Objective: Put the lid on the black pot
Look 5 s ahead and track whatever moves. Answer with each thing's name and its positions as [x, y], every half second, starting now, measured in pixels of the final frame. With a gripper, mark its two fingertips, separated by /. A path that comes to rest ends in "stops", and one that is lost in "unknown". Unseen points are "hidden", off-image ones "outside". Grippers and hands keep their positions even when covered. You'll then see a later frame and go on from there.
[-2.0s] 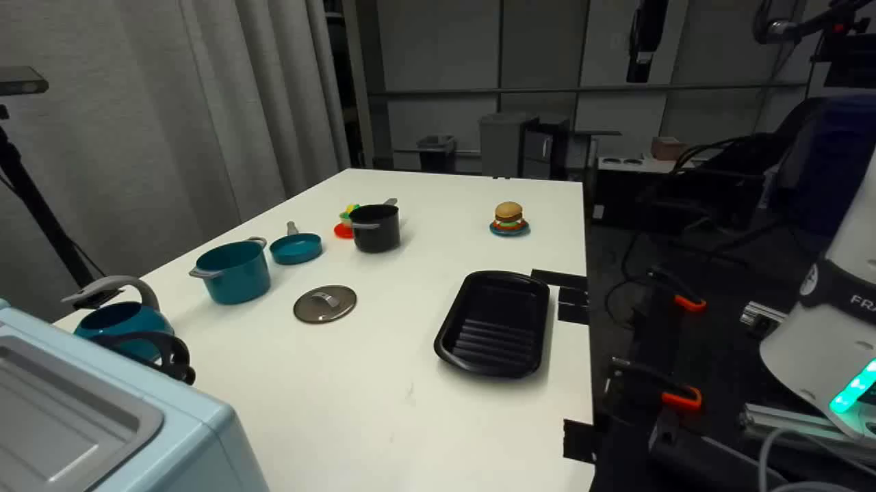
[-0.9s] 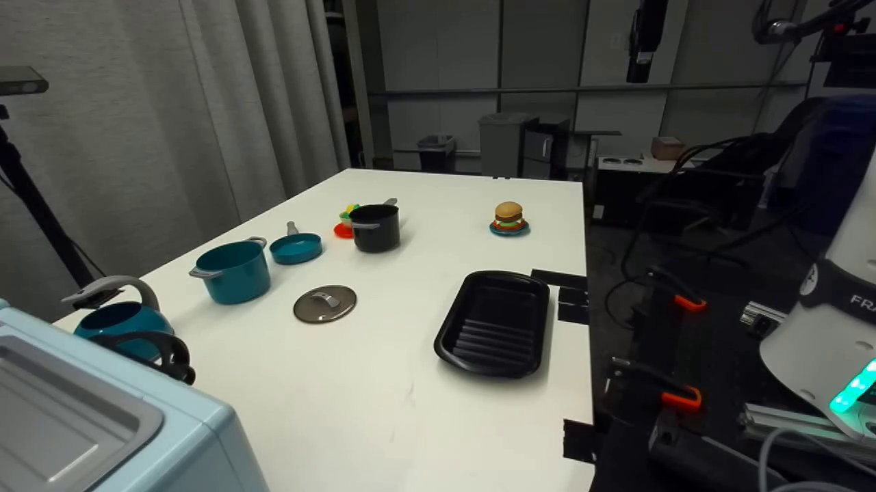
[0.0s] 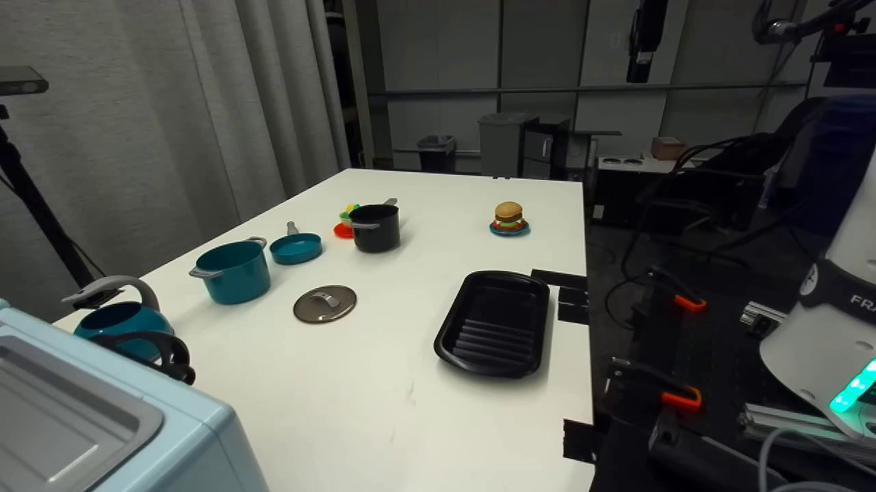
gripper: [634, 81]/[639, 83] [624, 92]/[629, 95] [576, 128]/[580, 137] [520, 156]/[519, 168] [476, 170]/[469, 184] [465, 169]/[455, 181] [465, 175]/[455, 188] [440, 208]/[428, 225] [399, 230]/[382, 251] [365, 243]/[342, 265] [361, 242]/[338, 265]

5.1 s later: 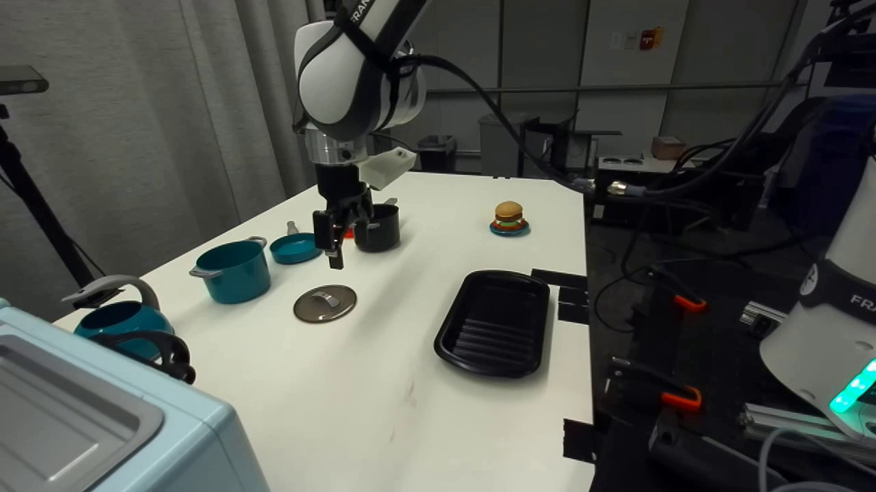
glass pot lid: [324, 303] [324, 303] [324, 303] [325, 302] [326, 299] [326, 289] [316, 257] [334, 236] [353, 215] [371, 196] [383, 200]
gripper: [362, 243]/[339, 266] [356, 261]/[333, 286] [345, 275]/[320, 302] [341, 285]/[320, 307] [331, 290]/[324, 297] [330, 282]/[326, 286] [321, 249]/[316, 253] [334, 220]/[330, 223] [352, 199]/[347, 201] [374, 190]/[370, 193] [388, 195]/[383, 197]

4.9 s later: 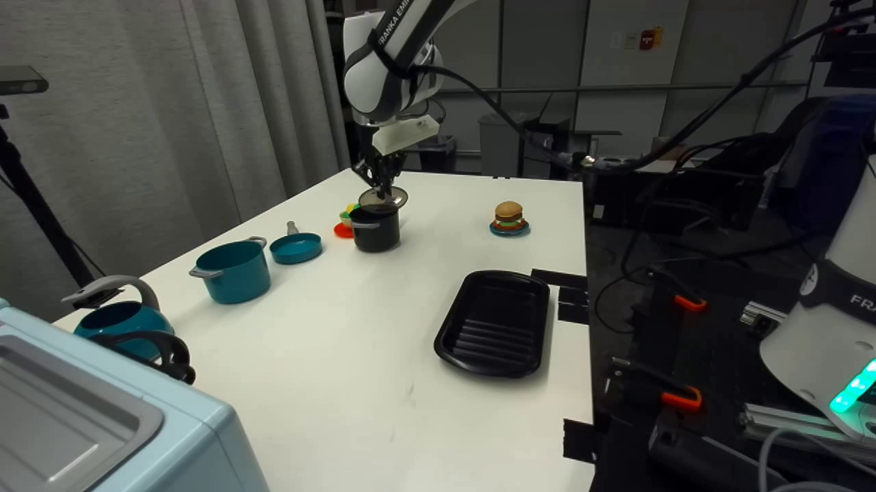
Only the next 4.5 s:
glass pot lid: [383, 200] [384, 204] [382, 195] [368, 208] stops
gripper: [387, 194]/[382, 196] [388, 199]/[383, 202] [385, 189]/[380, 191] [371, 209]/[367, 211] [374, 207]/[355, 216] [371, 195]/[340, 209] [355, 175]/[321, 188] [355, 157]/[318, 171] stops

